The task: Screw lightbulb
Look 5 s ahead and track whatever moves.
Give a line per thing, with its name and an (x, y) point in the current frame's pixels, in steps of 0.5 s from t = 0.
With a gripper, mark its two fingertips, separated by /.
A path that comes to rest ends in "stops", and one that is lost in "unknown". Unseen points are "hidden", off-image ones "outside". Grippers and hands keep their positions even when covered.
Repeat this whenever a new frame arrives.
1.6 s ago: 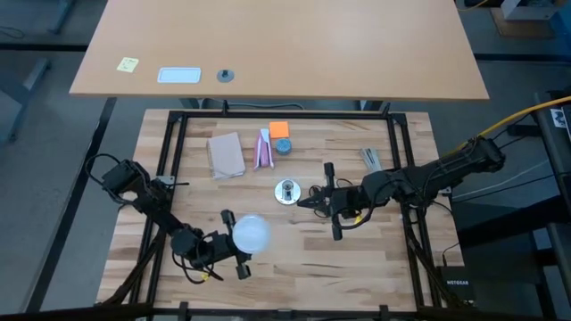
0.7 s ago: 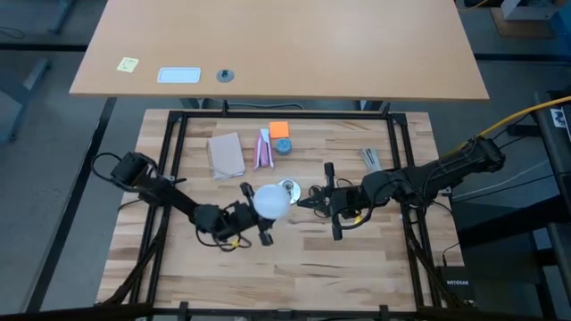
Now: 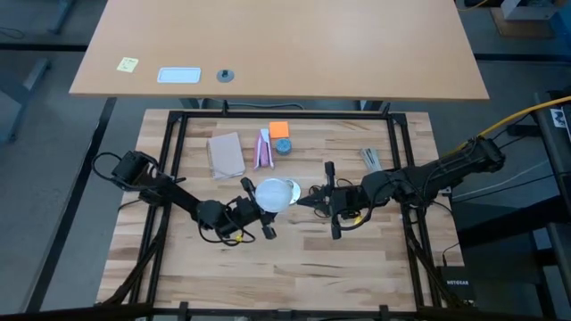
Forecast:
white light bulb: (273, 195) (278, 188) (284, 180) (289, 173) (290, 169) (289, 172) (288, 174) (285, 163) (266, 148) (244, 147) (241, 159)
robot's left gripper: (284, 188)/(288, 198) (291, 182)/(295, 191) (290, 181)/(294, 189) (294, 174)/(298, 182) (295, 167)/(299, 175) (298, 177)/(301, 186) (297, 178)/(300, 186) (296, 167)/(299, 176) (275, 147)/(279, 155) (248, 144)/(251, 152) (252, 164)/(253, 172)
robot's right gripper: (298, 201)/(298, 201) (293, 201)/(294, 189) (288, 195)/(288, 184) (297, 183)/(297, 173) (320, 172)/(321, 162) (307, 171)/(308, 161) (304, 170)/(306, 160) (322, 161)/(325, 150) (349, 158)/(352, 148) (363, 165)/(366, 155) (333, 189)/(337, 180)

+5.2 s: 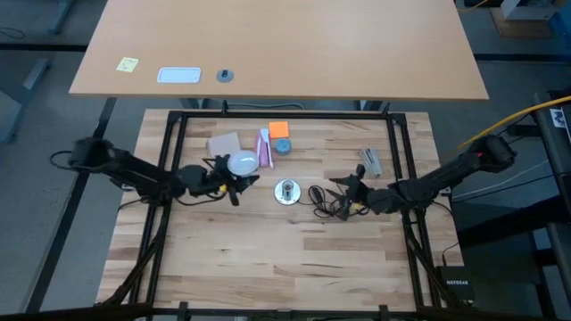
white light bulb: (244, 165) (270, 169) (279, 170) (285, 173) (286, 176) stops
robot's left gripper: (258, 169)/(260, 176) (283, 172)/(286, 178) (293, 173)/(296, 180) (296, 174)/(298, 181) (298, 175)/(300, 182) (298, 176)/(300, 183) (297, 180)/(300, 188) (297, 179)/(299, 187) (293, 180)/(295, 189) stops
robot's right gripper: (325, 188)/(329, 179) (315, 181)/(320, 173) (304, 169)/(309, 160) (297, 161)/(303, 152) (294, 168)/(298, 158) (293, 175)/(296, 165) (288, 181)/(291, 171) (289, 182)/(292, 173) (285, 182)/(288, 173) stops

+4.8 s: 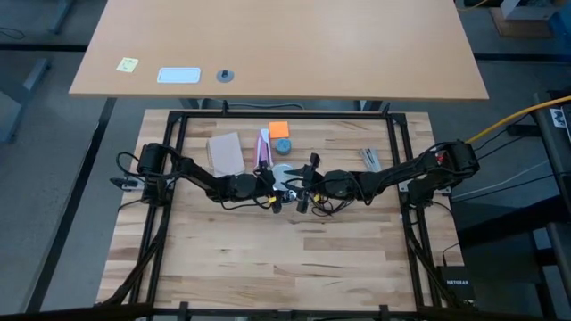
robot's left gripper: (293, 181)/(295, 189) (290, 177)/(296, 190) (279, 177)/(284, 189) (262, 177)/(268, 189) (249, 172)/(254, 182) (257, 166)/(262, 171) (262, 178)/(266, 188) (279, 182)/(282, 194) (282, 179)/(286, 190) (287, 173)/(292, 184) (287, 173)/(291, 181)

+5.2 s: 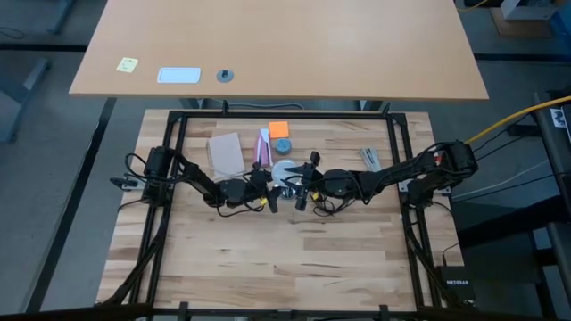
black coiled power cord: (332, 197) (332, 197) (332, 197) (332, 197) (332, 197) (332, 197) (332, 197) (332, 197) (332, 196) (331, 185) (324, 163)
robot's right gripper: (282, 181)/(285, 172) (281, 179)/(284, 170) (281, 178)/(285, 169) (282, 185)/(286, 175) (285, 184)/(289, 174) (287, 179)/(291, 170) (286, 180)/(291, 171) (294, 215)/(296, 204) (297, 209)/(300, 201) (302, 192)/(306, 184) (304, 182)/(309, 175)

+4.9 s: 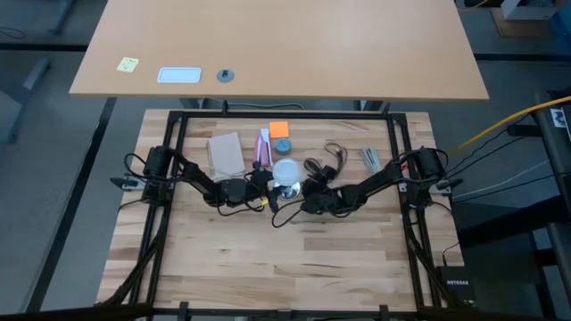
black coiled power cord: (325, 163) (323, 162) (320, 161) (318, 160) (317, 156) stops
robot's right gripper: (305, 182)/(309, 175) (300, 195)/(304, 187) (291, 202)/(295, 194) (289, 197)/(293, 189) (293, 197)/(296, 189) (297, 195)/(299, 187) (295, 199)/(297, 191) (292, 201)/(295, 192) (301, 177)/(305, 169) (295, 179)/(299, 170) (292, 180)/(296, 172)

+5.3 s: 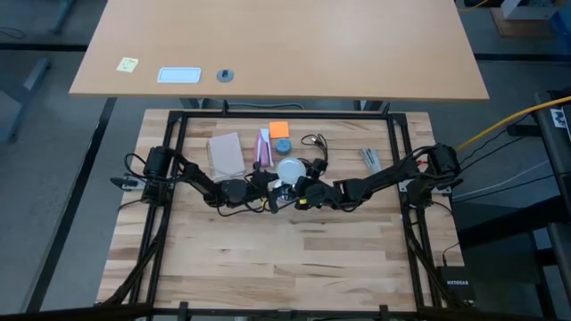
robot's right gripper: (293, 179)/(296, 171) (291, 182)/(294, 173) (291, 185)/(294, 176) (293, 186)/(295, 177) (291, 188)/(292, 179) (296, 202)/(298, 193) (293, 204)/(296, 196) (299, 195)/(303, 187) (297, 205)/(300, 197) (294, 201)/(298, 192) (295, 195)/(299, 187)

